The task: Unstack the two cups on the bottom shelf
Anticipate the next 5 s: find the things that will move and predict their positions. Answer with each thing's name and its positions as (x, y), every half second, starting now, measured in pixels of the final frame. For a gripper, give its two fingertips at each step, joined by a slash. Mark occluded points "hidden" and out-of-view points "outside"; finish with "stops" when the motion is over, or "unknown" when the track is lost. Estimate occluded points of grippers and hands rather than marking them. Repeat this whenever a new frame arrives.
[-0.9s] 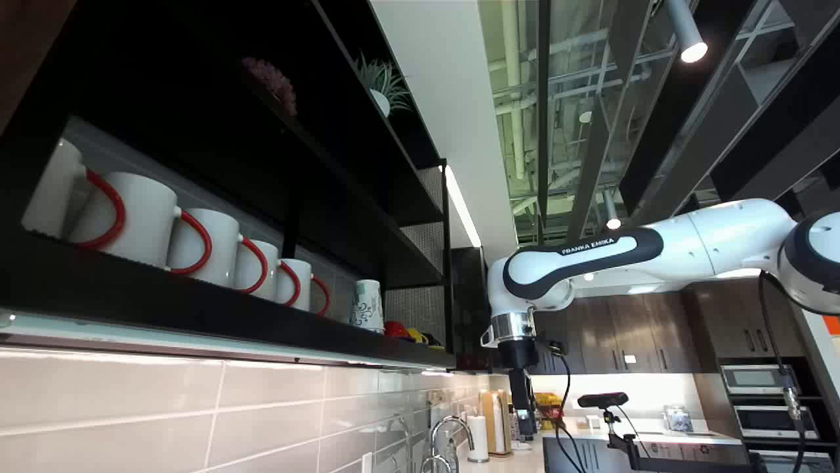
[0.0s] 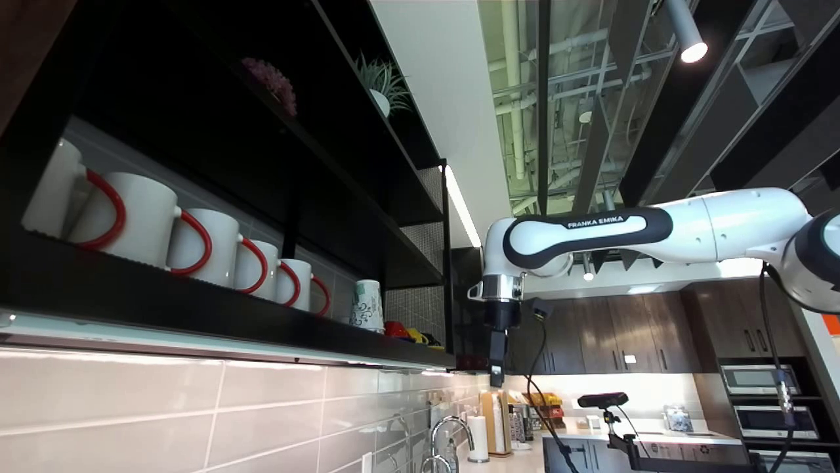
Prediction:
patterned paper cup: (367, 306) (367, 306) (367, 306) (367, 306) (367, 306) (367, 306) (367, 306) (367, 306) (366, 305) (365, 292) (364, 280)
black robot gripper: (496, 385)/(497, 385) (461, 321)/(466, 326) (454, 309)/(459, 314) (429, 297)/(439, 300) (401, 279)/(415, 288) (385, 274)/(400, 287) (374, 275)/(387, 288) (366, 277)/(379, 289) (362, 281)/(370, 286) (363, 269)/(370, 275) (363, 258)/(370, 263)

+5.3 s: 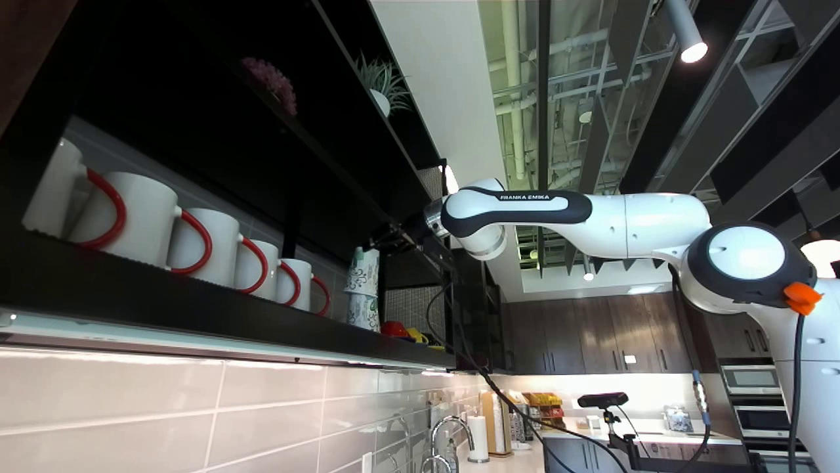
patterned paper cup: (364, 272) (366, 258) (366, 254) (360, 259) (352, 266) (349, 285) (347, 297) stops
black robot gripper: (364, 250)/(370, 255) (367, 236)/(374, 241) (369, 232)/(375, 237) (362, 236)/(369, 242) (354, 242)/(362, 248) (348, 260)/(357, 265) (344, 272)/(354, 278) (348, 265)/(361, 276) (355, 252)/(372, 269) (374, 251)/(393, 269) (401, 249)/(420, 265)

